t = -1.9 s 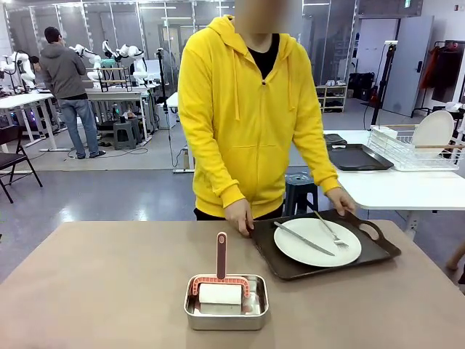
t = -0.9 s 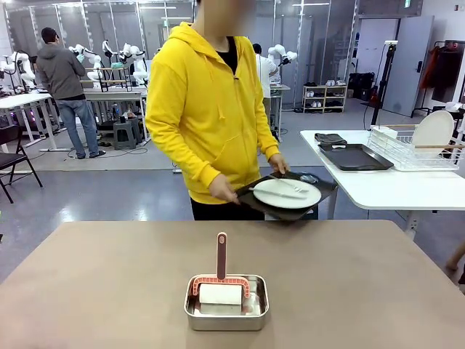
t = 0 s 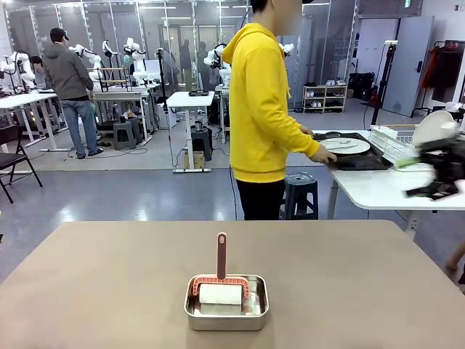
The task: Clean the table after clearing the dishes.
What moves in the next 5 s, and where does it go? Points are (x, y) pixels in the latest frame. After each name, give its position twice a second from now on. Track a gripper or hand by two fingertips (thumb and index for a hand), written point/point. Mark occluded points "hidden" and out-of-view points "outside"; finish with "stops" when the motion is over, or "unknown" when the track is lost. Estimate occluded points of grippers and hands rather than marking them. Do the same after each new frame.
dark serving tray: (343, 148) (351, 154) (354, 156) stops
white plate: (344, 146) (349, 152) (351, 154) (354, 154) (354, 154) (354, 154) (354, 154) (354, 154) hidden hidden hidden
silver knife: (339, 148) (347, 153) (351, 154) (354, 155) (354, 155) (354, 155) (354, 155) hidden hidden hidden hidden
silver fork: (337, 142) (347, 149) (350, 151) (352, 151) (352, 151) (352, 151) (352, 151) hidden hidden hidden hidden
hand on the left: (336, 158)/(329, 162) outside outside (316, 177)/(312, 182) (321, 169)/(317, 175) (334, 160)/(329, 166) (353, 151)/(348, 155) (355, 155)/(349, 159) outside outside outside
robot's right gripper: (408, 195)/(400, 166) (300, 210)/(279, 197) (276, 222)/(256, 224) (277, 223)/(257, 225) (261, 226)/(246, 235) (231, 240)/(223, 254) (227, 249)/(221, 262) (225, 249)/(220, 260) (223, 249)/(218, 260) (222, 254)/(218, 266) (224, 253)/(219, 264)

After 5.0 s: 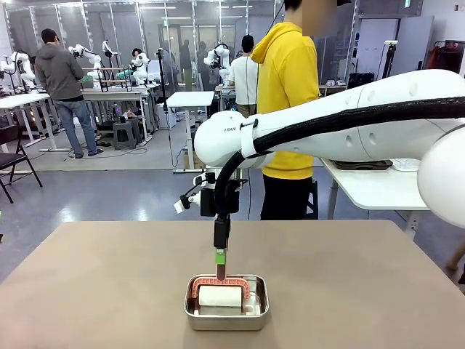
pink lint roller: (221, 276) (220, 284) (219, 290) (219, 292) (219, 291) (219, 291) (219, 291) (219, 292) (219, 293) (218, 292) (219, 288)
robot's right gripper: (224, 253)/(219, 264) (224, 253)/(221, 262) (222, 258)/(220, 262) (218, 257)/(218, 258) (218, 255)/(217, 258) (220, 254)/(218, 258) (219, 256)/(216, 259) (218, 259)/(215, 260) stops

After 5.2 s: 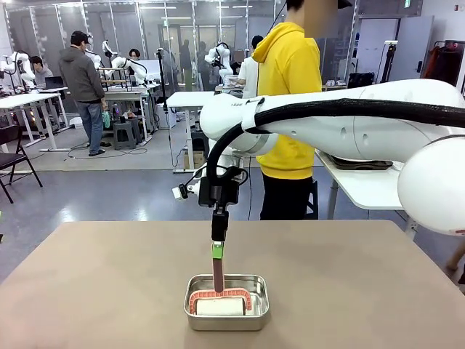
pink lint roller: (219, 286) (224, 256) (276, 255) (296, 257) (298, 257) (296, 257) (295, 257) (293, 260) (290, 262) (309, 266) (359, 268)
silver knife: hidden hidden hidden hidden hidden hidden (361, 97) hidden hidden (386, 131) (387, 131)
dark dish cloth: hidden hidden hidden hidden hidden hidden (344, 116) (336, 121) (328, 126) hidden (337, 120)
hand on the left: outside outside outside outside outside outside (357, 101)/(360, 106) (368, 109)/(371, 114) (379, 117)/(381, 122) (374, 138)/(372, 144) (360, 150)/(361, 156)
robot's right gripper: (218, 258)/(217, 258) (225, 226)/(222, 228) (278, 221)/(271, 222) (309, 228)/(302, 228) (307, 229)/(299, 229) (313, 229)/(305, 228) (323, 238)/(316, 233) (306, 242)/(301, 237) (312, 242)/(307, 237) (331, 250)/(326, 245) (383, 249)/(376, 246)

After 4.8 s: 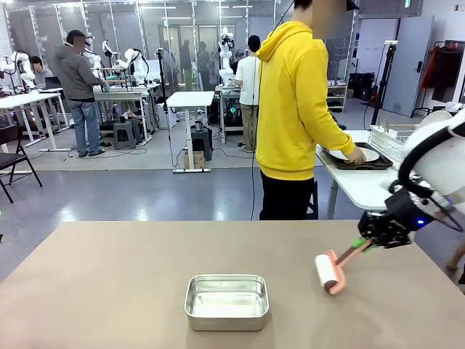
pink lint roller: (337, 267) (391, 270) (423, 273) (421, 275) (416, 269) (389, 259) (321, 236) (219, 254) (217, 264) (219, 265) (220, 265)
white plate: (354, 154) (350, 147) (349, 140) (354, 137) (351, 131) (351, 134) hidden hidden (423, 132) (424, 134) (425, 135)
dark dish cloth: (334, 123) (342, 116) (338, 124) (343, 126) (352, 121) (344, 120) hidden hidden hidden hidden hidden
hand on the left: (361, 153)/(364, 160) (357, 144)/(357, 150) (354, 135)/(354, 140) (354, 132)/(353, 138) (346, 129)/(347, 135) (347, 131)/(349, 136) outside outside outside outside outside
hand on the right: outside (336, 111)/(334, 114) (335, 117)/(337, 121) (339, 119)/(342, 122) (344, 118)/(342, 114) (338, 114)/(336, 111) outside outside outside outside outside
robot's right gripper: (360, 249)/(354, 246) (412, 247)/(404, 245) (457, 250)/(447, 250) (437, 249)/(428, 249) (432, 239)/(422, 240) (435, 239)/(426, 240) (342, 208)/(335, 211) (226, 221)/(223, 227) (214, 233)/(213, 240) (220, 233)/(219, 239) (218, 235)/(217, 242)

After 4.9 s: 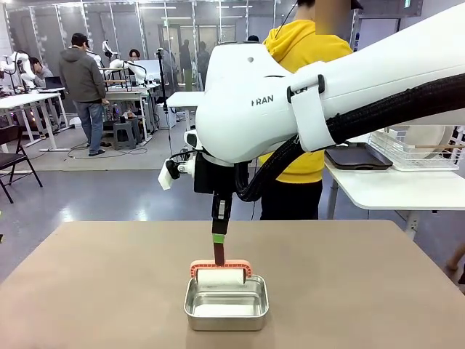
pink lint roller: (220, 265) (220, 265) (220, 265) (220, 265) (229, 273) (231, 279) stops
hand on the left: outside (369, 148)/(363, 158) (306, 175)/(299, 182) (307, 169)/(299, 174) (311, 171)/(303, 176) outside (211, 178)/(208, 183) (186, 194)/(183, 201) (200, 199)/(197, 205) (170, 209)/(167, 217) (160, 214)/(157, 222)
hand on the right: outside outside outside outside outside outside outside outside (265, 194)/(269, 199) (261, 215)/(264, 223) (252, 215)/(255, 221)
robot's right gripper: (218, 235)/(217, 242) (218, 235)/(217, 242) (218, 235)/(217, 242) (219, 236)/(218, 242) (227, 247)/(226, 253) (230, 254)/(229, 260) (232, 249)/(231, 259) (236, 232)/(234, 252) (237, 208)/(236, 234) (238, 203)/(236, 230) (238, 203)/(236, 229)

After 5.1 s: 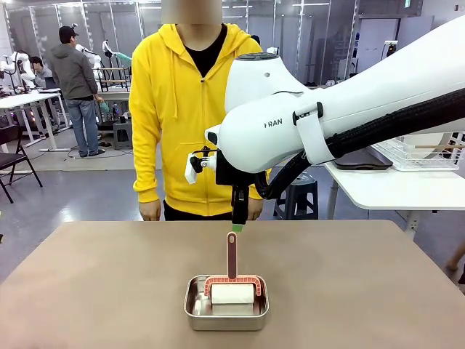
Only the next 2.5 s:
hand on the left: (158, 215)/(155, 223) (172, 214)/(169, 222) (175, 214)/(171, 222) stops
hand on the right: (250, 214)/(253, 220) (249, 214)/(253, 221) (254, 214)/(257, 222) (255, 215)/(259, 222) stops
robot's right gripper: (238, 203)/(236, 229) (238, 203)/(236, 229) (248, 208)/(240, 226) (326, 210)/(326, 197) (453, 230)/(456, 200) outside

